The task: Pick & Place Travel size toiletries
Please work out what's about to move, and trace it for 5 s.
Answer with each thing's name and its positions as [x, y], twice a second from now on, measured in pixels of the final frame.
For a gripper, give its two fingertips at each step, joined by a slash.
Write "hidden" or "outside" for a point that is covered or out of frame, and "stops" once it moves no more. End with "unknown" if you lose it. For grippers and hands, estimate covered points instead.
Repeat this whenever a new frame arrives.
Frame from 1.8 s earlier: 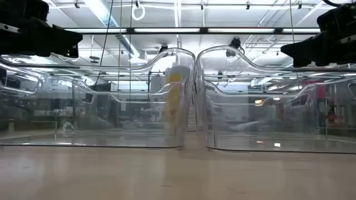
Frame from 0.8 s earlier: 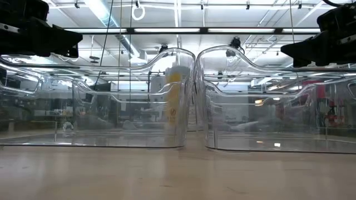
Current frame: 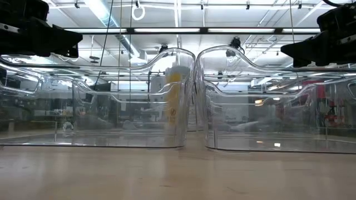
robot's left gripper: [82, 40]/[80, 39] [82, 40]/[80, 39] [82, 40]/[80, 39] [82, 39]/[80, 39] [83, 32]/[80, 30] [83, 1]/outside outside outside [115, 6]/[115, 4] [116, 16]/[116, 15] [117, 22]/[118, 21]

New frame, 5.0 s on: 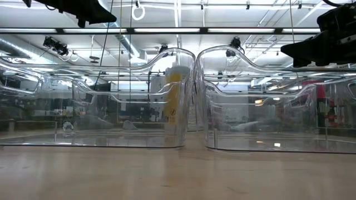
robot's left gripper: [117, 22]/[118, 21] [118, 46]/[118, 45] [108, 71]/[109, 70] [102, 73]/[103, 73] [102, 80]/[103, 80] [101, 81]/[103, 81] [101, 82]/[103, 81] [95, 83]/[98, 82] [93, 83]/[95, 83] [92, 93]/[95, 93] [89, 99]/[94, 99]

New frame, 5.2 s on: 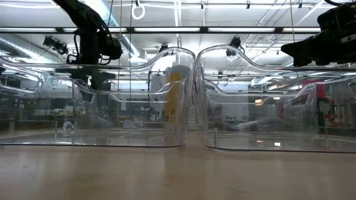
robot's left gripper: [84, 98]/[92, 99] [79, 98]/[94, 99] [81, 102]/[95, 102] [86, 108]/[99, 108] [89, 119]/[101, 117] [85, 121]/[98, 119] [87, 126]/[100, 123] [85, 126]/[98, 123] [87, 125]/[96, 123] [87, 125]/[96, 123] [83, 121]/[94, 120]

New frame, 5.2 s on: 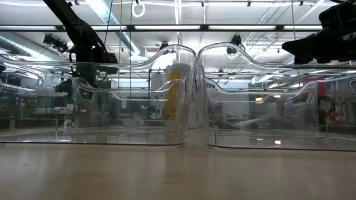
dark grey toiletry tube: [95, 118] [96, 111] [100, 102] [107, 92] [114, 83] [121, 76] [128, 70] [136, 64] [140, 60] [141, 56] [139, 61]
robot's left gripper: [81, 119]/[93, 118] [83, 112]/[95, 111] [86, 106]/[97, 103] [98, 92]/[110, 89] [109, 86]/[120, 81] [117, 79]/[128, 73] [126, 73]/[137, 67] [136, 68]/[145, 60] [140, 64]/[147, 55] [143, 59]/[147, 51] [142, 61]/[146, 52]

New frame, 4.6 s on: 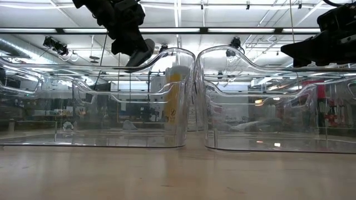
dark grey toiletry tube: [141, 56] [138, 62] [132, 80] [123, 99] [121, 111] [121, 121] stops
robot's left gripper: [143, 59]/[146, 51] [143, 62]/[146, 54] [136, 83]/[137, 78] [127, 101]/[126, 99] [126, 108]/[125, 106] [125, 108]/[125, 106] [126, 104]/[125, 101] [125, 76]/[127, 72] [111, 66]/[112, 63] [95, 68]/[97, 64] [76, 77]/[77, 75]

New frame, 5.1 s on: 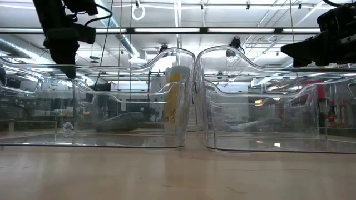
robot's left gripper: [71, 79]/[73, 77] [67, 88]/[66, 88] [66, 89]/[65, 87] [61, 95]/[60, 95] [64, 96]/[64, 95] [63, 102]/[65, 103] [67, 104]/[68, 105] [71, 108]/[68, 108] [75, 110]/[66, 111] [74, 112]/[65, 113] [74, 113]/[63, 114]

